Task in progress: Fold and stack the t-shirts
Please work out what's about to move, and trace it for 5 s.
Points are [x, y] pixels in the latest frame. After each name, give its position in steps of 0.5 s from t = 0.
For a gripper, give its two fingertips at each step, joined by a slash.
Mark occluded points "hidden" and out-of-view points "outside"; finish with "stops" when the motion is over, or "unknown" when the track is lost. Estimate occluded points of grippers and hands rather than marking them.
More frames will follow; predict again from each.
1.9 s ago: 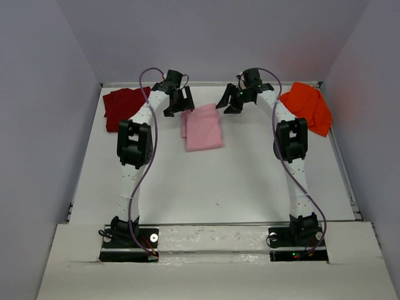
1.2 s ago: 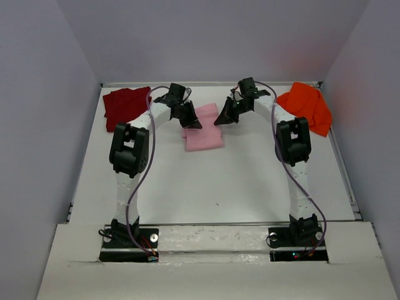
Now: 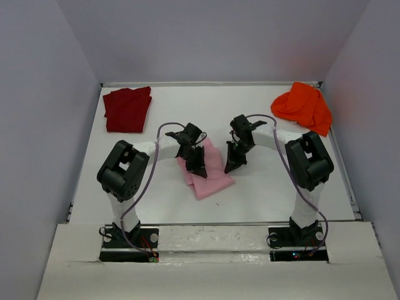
folded pink t-shirt: [206, 169] [205, 179] stops
left gripper: [206, 178]/[208, 177] [203, 182]/[205, 182] [189, 161]/[208, 158] [193, 151]/[210, 152] [196, 153]/[210, 157] [199, 155]/[211, 161] [201, 161]/[211, 167] [202, 164]/[209, 169] [203, 159]/[209, 163] [205, 162]/[209, 165] [206, 164]/[209, 165]
right gripper: [224, 172]/[226, 174] [223, 171]/[227, 172] [209, 161]/[221, 164] [226, 157]/[227, 159] [227, 162]/[229, 164] [229, 167]/[231, 169] stops

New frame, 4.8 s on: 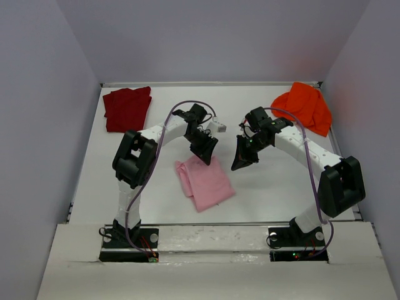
folded pink t-shirt: [206, 181] [206, 181] [209, 173] [209, 173] [207, 173] [202, 170] [198, 166] [198, 164] stops
left gripper: [206, 164]/[209, 166] [206, 164]/[208, 164] [210, 154]/[212, 154] [208, 156]/[210, 156] [205, 155]/[207, 155] [199, 153]/[201, 153] [191, 150]/[196, 151] [189, 142]/[206, 146] [194, 139]/[212, 138] [190, 155]/[205, 145] [185, 171]/[198, 152]
right gripper: [231, 169]/[233, 171] [231, 169]/[233, 171] [231, 170]/[232, 171] [228, 178]/[229, 179] [223, 183]/[224, 184] [222, 184]/[223, 185] [224, 183]/[225, 184] [224, 178]/[225, 179] [217, 161]/[218, 163] [213, 152]/[215, 154] [212, 145]/[213, 147]

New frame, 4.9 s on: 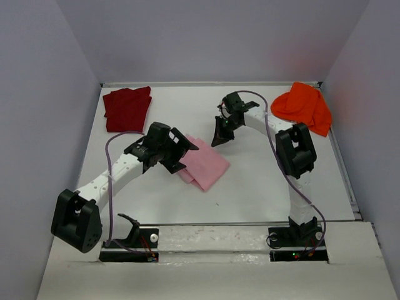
folded pink t-shirt: [199, 163] [199, 163] [200, 163] [203, 162] [205, 160] stops
left gripper: [186, 167]/[199, 149] [183, 187]/[191, 165] [188, 189]/[196, 168] [190, 180]/[199, 160] [189, 165]/[201, 148] [189, 159]/[204, 143] [189, 163]/[205, 148] [187, 158]/[203, 143] [182, 138]/[198, 124] [201, 146]/[211, 134] [202, 141]/[212, 131]
right gripper: [211, 146]/[212, 147] [213, 145]/[214, 146] [215, 151]/[217, 152] [221, 162]/[222, 163] [221, 172]/[222, 174] [220, 175]/[222, 176] [221, 169]/[222, 171] [225, 159]/[226, 160] [231, 143]/[233, 144] [217, 143]/[218, 144] [215, 149]/[216, 150]

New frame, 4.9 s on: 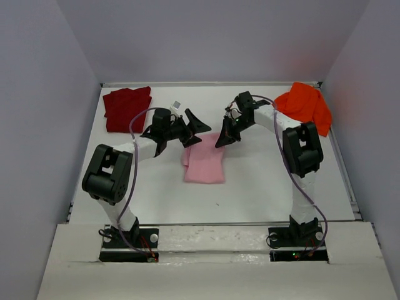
left gripper: [202, 141]/[212, 129] [202, 141]/[208, 134] [202, 141]/[203, 140] [196, 144]/[198, 143] [194, 139]/[195, 138] [194, 122]/[195, 121] [201, 158]/[202, 157] [205, 154]/[206, 152] [203, 157]/[205, 156] [201, 160]/[202, 159] [197, 160]/[198, 159]
right gripper: [215, 147]/[216, 148] [215, 148]/[216, 149] [215, 146]/[216, 148] [220, 148]/[221, 149] [222, 144]/[224, 146] [223, 136]/[224, 137] [218, 151]/[219, 152] [206, 157]/[207, 158] [206, 156]/[207, 158] [208, 157]/[210, 158] [213, 159]/[214, 160]

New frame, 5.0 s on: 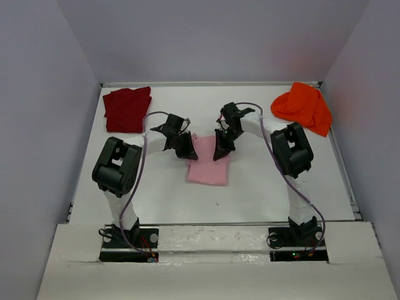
left gripper: [197, 160]/[198, 159] [196, 160]/[198, 159] [200, 159]/[201, 157] [206, 156]/[207, 155] [212, 164]/[213, 162] [213, 162]/[215, 161] [211, 162]/[213, 160] [209, 161]/[210, 159] [208, 148]/[209, 147] [201, 146]/[205, 145] [186, 153]/[193, 151]
right gripper: [213, 159]/[214, 161] [216, 160]/[217, 161] [218, 160]/[219, 161] [218, 159]/[219, 161] [218, 159]/[220, 160] [220, 160]/[221, 161] [228, 161]/[229, 162] [242, 161]/[243, 161] [233, 153]/[234, 154] [230, 159]/[232, 160] [235, 165]/[240, 166]

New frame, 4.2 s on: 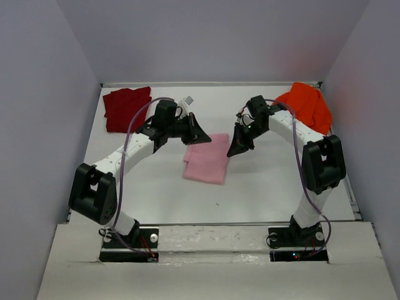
folded pink t-shirt: [207, 158] [207, 158] [207, 158] [206, 157] [198, 152] [190, 147] [183, 142] [175, 137] [167, 131] [160, 126] [152, 121]
left gripper: [211, 142]/[212, 141] [195, 149]/[200, 147] [180, 156]/[188, 154] [166, 161]/[177, 159] [160, 155]/[171, 153] [155, 148]/[164, 146] [150, 142]/[158, 140] [145, 136]/[152, 134] [140, 129]/[146, 127] [135, 123]/[140, 121] [130, 117]/[134, 115]
right gripper: [227, 156]/[228, 157] [232, 162]/[235, 163] [237, 168]/[243, 169] [241, 173]/[249, 174] stops

